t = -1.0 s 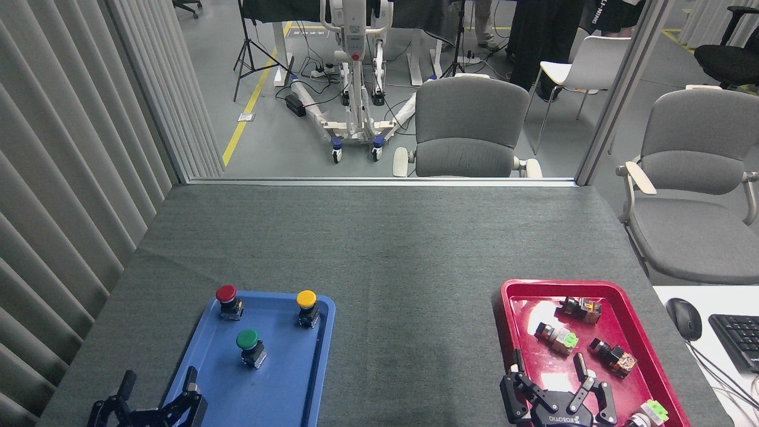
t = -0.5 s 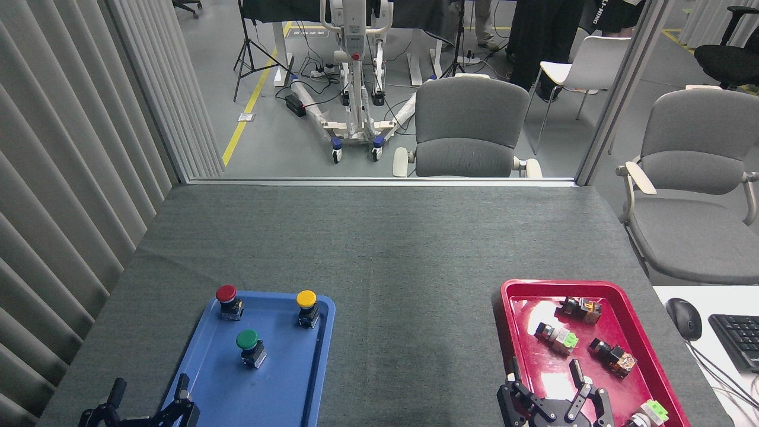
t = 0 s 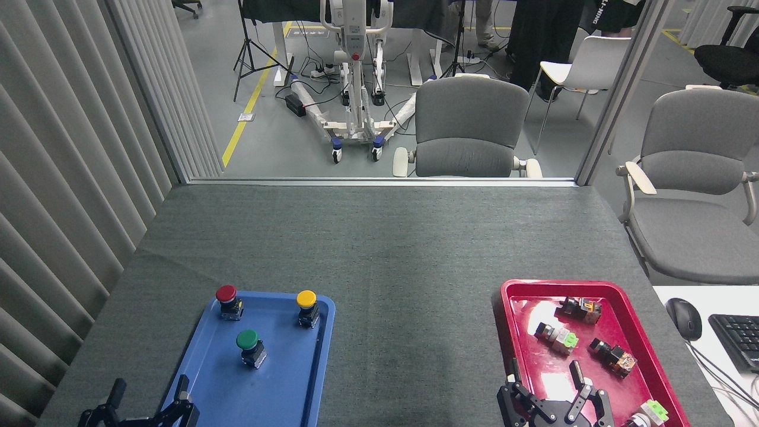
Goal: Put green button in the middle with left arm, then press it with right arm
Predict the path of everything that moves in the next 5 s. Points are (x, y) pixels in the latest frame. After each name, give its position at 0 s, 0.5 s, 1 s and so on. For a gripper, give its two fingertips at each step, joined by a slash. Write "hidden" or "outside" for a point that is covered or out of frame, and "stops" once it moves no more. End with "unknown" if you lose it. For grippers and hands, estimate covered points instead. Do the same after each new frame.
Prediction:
green push button: (250, 349) (250, 349) (250, 349) (250, 349) (250, 349) (250, 349) (257, 346) (304, 335) (411, 356) (417, 364) (414, 364)
robot's left gripper: (121, 375)/(180, 371) (121, 375)/(180, 371) (131, 373)/(188, 372) (207, 353)/(254, 360) (229, 352)/(273, 361) (236, 346)/(274, 352) (254, 341)/(261, 342) (316, 321)/(316, 321) (423, 352)/(423, 352) (402, 347)/(437, 379) (366, 330)/(405, 358)
robot's right gripper: (570, 360)/(515, 358) (570, 360)/(514, 359) (569, 360)/(513, 359) (571, 361)/(515, 359) (570, 361)/(514, 359) (567, 360)/(511, 358) (566, 360)/(510, 358) (566, 360)/(510, 359) (565, 360)/(509, 359) (560, 360)/(504, 359) (546, 356)/(491, 356)

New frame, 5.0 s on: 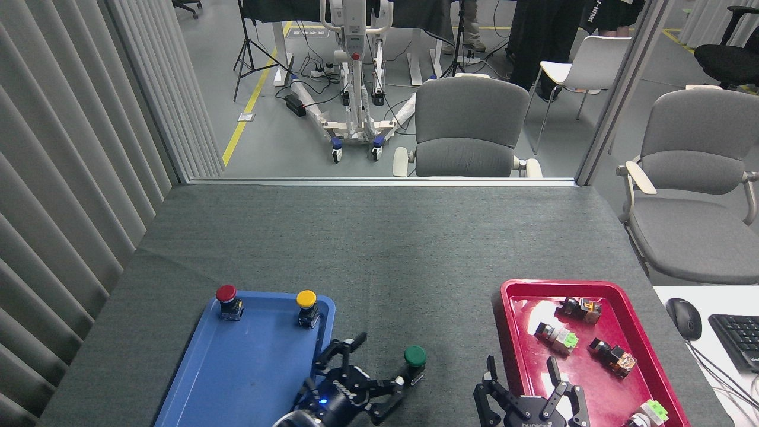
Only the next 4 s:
robot's left gripper: (365, 330)/(404, 357) (189, 351)/(245, 351) (142, 334)/(201, 331) (139, 334)/(198, 330) (142, 334)/(199, 332) (142, 334)/(199, 332) (142, 335)/(198, 331) (146, 338)/(201, 334) (148, 340)/(202, 336)
robot's right gripper: (546, 356)/(491, 356) (496, 338)/(452, 339) (435, 335)/(430, 336) (422, 343)/(416, 344) (427, 353)/(418, 354) (465, 323)/(413, 324) (531, 343)/(477, 340) (537, 350)/(483, 347) (538, 352)/(484, 350)

